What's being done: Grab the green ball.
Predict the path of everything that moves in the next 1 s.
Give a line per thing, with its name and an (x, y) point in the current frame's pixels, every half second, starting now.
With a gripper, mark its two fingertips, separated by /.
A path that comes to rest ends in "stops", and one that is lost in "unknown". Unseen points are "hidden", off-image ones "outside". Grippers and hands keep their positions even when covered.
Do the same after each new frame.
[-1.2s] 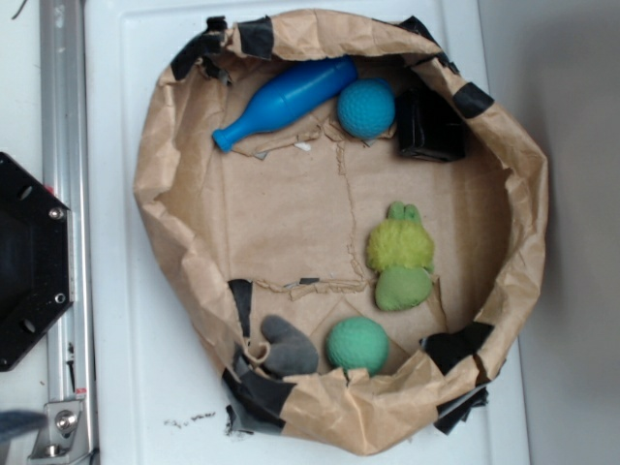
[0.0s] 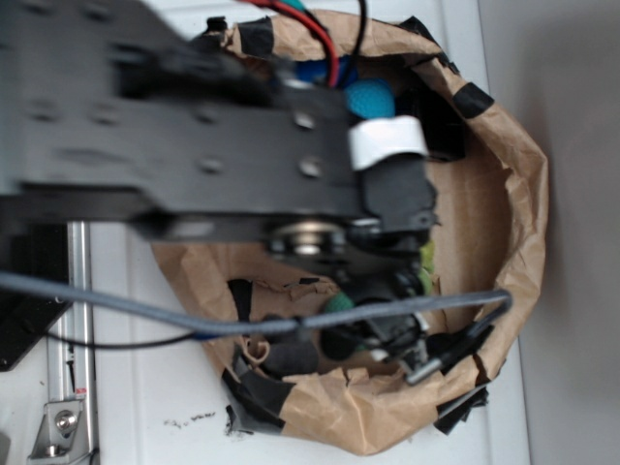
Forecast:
robot's right gripper: (318, 239)/(372, 334) (340, 290)/(384, 366) (307, 317)/(329, 364)

